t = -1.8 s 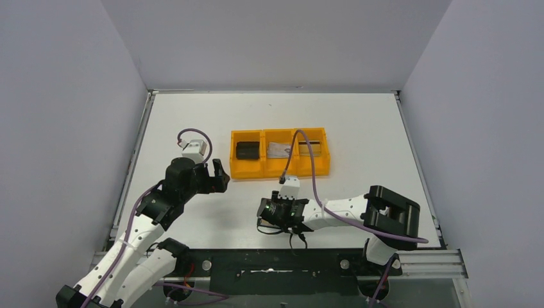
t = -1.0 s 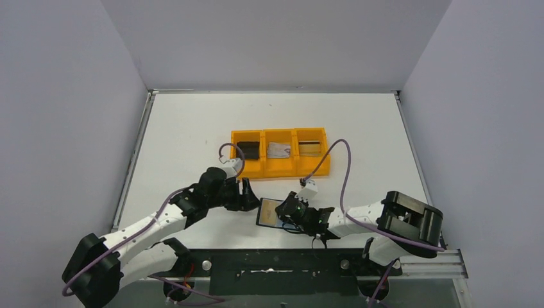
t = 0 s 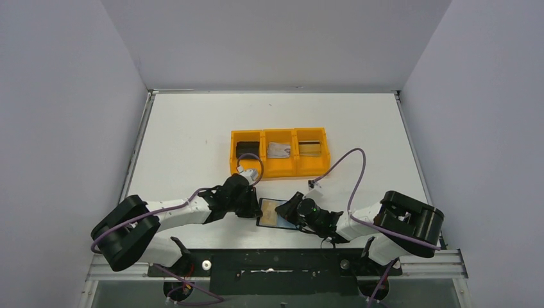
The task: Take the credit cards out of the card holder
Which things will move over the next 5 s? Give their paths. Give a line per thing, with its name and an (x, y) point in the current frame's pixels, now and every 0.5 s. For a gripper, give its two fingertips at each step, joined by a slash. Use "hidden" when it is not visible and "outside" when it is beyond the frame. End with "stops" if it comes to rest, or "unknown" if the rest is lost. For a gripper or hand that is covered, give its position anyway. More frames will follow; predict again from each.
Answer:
robot's left gripper: (263, 214)/(263, 214) (263, 213)/(263, 213) (262, 213)/(262, 213) (261, 214)/(261, 214) (258, 213)/(258, 213) (257, 215)/(257, 215) (254, 216)/(257, 216) (253, 201)/(264, 201) (259, 213)/(263, 214) stops
robot's right gripper: (276, 209)/(277, 210) (278, 211)/(278, 211) (279, 211)/(281, 212) (274, 210)/(274, 210) (277, 210)/(277, 210) (268, 211)/(272, 213) (265, 211)/(271, 212) (268, 212)/(273, 213) (271, 211)/(275, 213) (270, 212)/(272, 212) (276, 213)/(276, 213)

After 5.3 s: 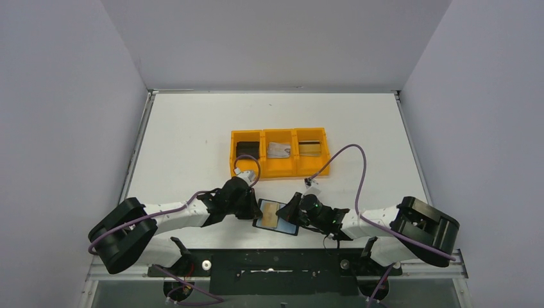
gold credit card: (270, 215) (269, 214) (268, 214) (267, 213) (267, 213) (271, 213) (274, 213) (272, 213) (286, 213) (289, 210) (292, 202)
robot's left gripper: (262, 215)/(262, 215) (262, 215)/(262, 215) (250, 215)/(254, 215) (251, 213)/(258, 214) (259, 209)/(267, 210) (265, 209)/(266, 209) (264, 209)/(265, 209) (264, 209)/(264, 209) (263, 209)/(263, 209) (254, 207)/(259, 208) (225, 176)/(244, 176)
robot's right gripper: (277, 213)/(277, 213) (273, 212)/(275, 213) (272, 211)/(272, 211) (279, 213)/(279, 213) (272, 211)/(272, 211) (273, 211)/(273, 211) (279, 211)/(280, 212) (276, 211)/(276, 211) (289, 210)/(289, 210) (293, 208)/(293, 208) (295, 202)/(295, 202)

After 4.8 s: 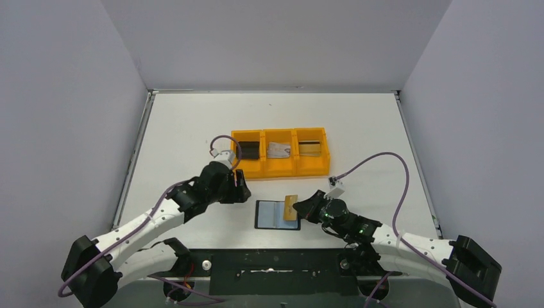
gold credit card: (291, 208) (295, 193) (301, 183) hidden hidden hidden hidden hidden hidden hidden hidden
robot's left gripper: (237, 193)/(250, 193) (212, 176)/(234, 177) (203, 173)/(226, 173) stops
robot's right gripper: (294, 205)/(294, 205) (299, 189)/(299, 189) (302, 178)/(302, 178) (311, 162)/(311, 162) (319, 150)/(319, 150) (312, 143)/(312, 143) (309, 148)/(309, 148) (309, 147)/(309, 146) (311, 149)/(311, 146) (312, 151)/(312, 148) (312, 144)/(313, 138)

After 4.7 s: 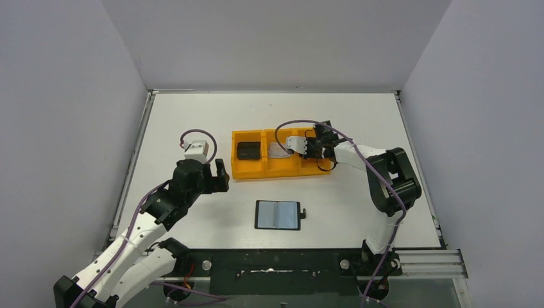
robot's right gripper: (312, 151)/(312, 147) (311, 133)/(317, 124) (287, 176)/(299, 174) (265, 200)/(281, 199) (257, 208)/(274, 208) stops

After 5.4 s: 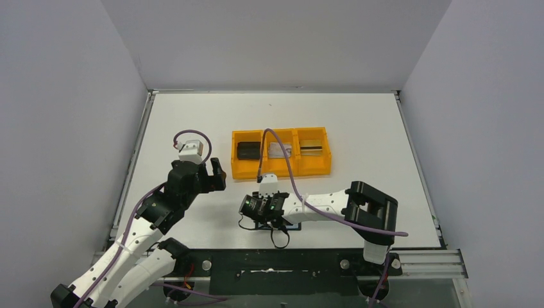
robot's left gripper: (201, 174)/(224, 173) (201, 174)/(224, 173) (201, 174)/(225, 173) (214, 179)/(236, 180) (235, 196)/(247, 194) (257, 208)/(263, 208) (264, 216)/(269, 216) (280, 218)/(284, 219) (270, 197)/(278, 198) (216, 188)/(227, 184) (209, 190)/(221, 185)
robot's right gripper: (261, 213)/(268, 212) (265, 213)/(267, 212) (274, 210)/(276, 210) (271, 210)/(273, 210) (261, 209)/(262, 209) (269, 209)/(270, 209) (277, 210)/(281, 211) (286, 205)/(293, 208) (283, 202)/(292, 205) (260, 204)/(269, 204) (256, 208)/(265, 208)

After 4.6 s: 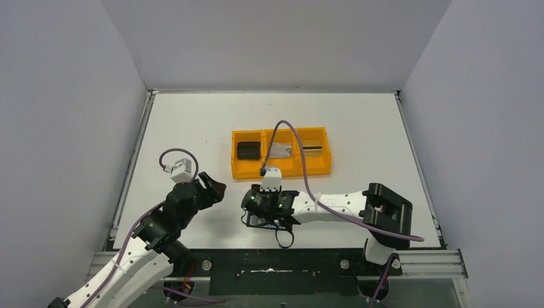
dark grey credit card: (259, 214) hidden hidden (259, 217) (259, 216) (261, 216) (263, 216) (264, 216) (264, 216) (273, 215) (277, 215)
robot's left gripper: (212, 189)/(224, 185) (209, 190)/(221, 185) (209, 190)/(221, 185) (213, 191)/(225, 187) (230, 194)/(241, 192) (244, 202)/(254, 200) (251, 206)/(260, 204) (256, 211)/(264, 209) (265, 213)/(271, 213) (277, 215)/(283, 215) (262, 201)/(271, 201)
robot's right gripper: (255, 205)/(264, 205) (257, 210)/(266, 210) (259, 210)/(261, 210) (262, 211)/(263, 211) (262, 211)/(262, 211) (264, 211)/(264, 211) (266, 210)/(266, 210) (266, 210)/(266, 210) (268, 210)/(272, 211) (287, 205)/(292, 207) (283, 205)/(289, 207)

